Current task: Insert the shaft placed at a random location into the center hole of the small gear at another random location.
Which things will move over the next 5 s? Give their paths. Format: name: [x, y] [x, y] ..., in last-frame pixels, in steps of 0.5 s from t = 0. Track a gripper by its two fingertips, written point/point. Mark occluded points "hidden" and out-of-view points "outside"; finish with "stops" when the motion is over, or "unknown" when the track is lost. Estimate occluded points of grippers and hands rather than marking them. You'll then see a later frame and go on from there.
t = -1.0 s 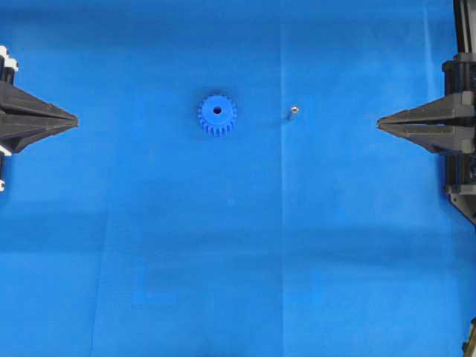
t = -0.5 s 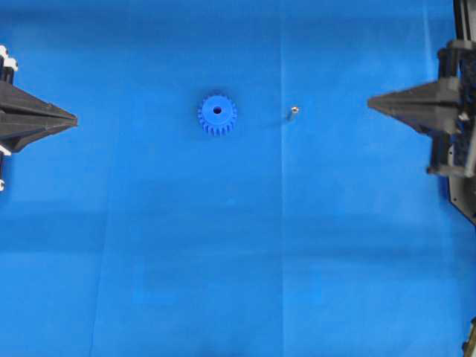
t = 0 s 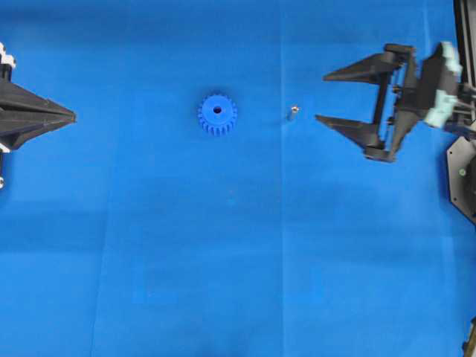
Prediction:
small metal shaft: [293, 113] [293, 113] [293, 113] [293, 113] [290, 108] [282, 101] [255, 98] [215, 101] [214, 103] [216, 108] [216, 111]
robot's left gripper: [72, 110]/[71, 115] [73, 107]/[72, 112] [75, 105]/[74, 110] [74, 104]/[74, 109] [70, 103]/[69, 108] stops
robot's right gripper: [317, 116]/[328, 70] [287, 119]/[302, 82] [287, 120]/[299, 87] [292, 110]/[293, 106] [298, 98]/[300, 94] [299, 96]/[301, 92] [246, 91]/[248, 87] [209, 94]/[210, 90] [210, 98]/[211, 94] [211, 101]/[212, 97] [213, 107]/[214, 103]

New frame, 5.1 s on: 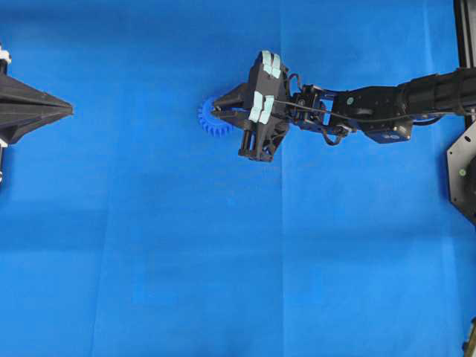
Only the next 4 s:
robot's right gripper: [213, 108]/[214, 104] [213, 108]/[214, 104] [208, 125]/[221, 84] [212, 107]/[225, 61] [223, 102]/[236, 55] [265, 108]/[277, 60] [281, 108]/[293, 59] stops

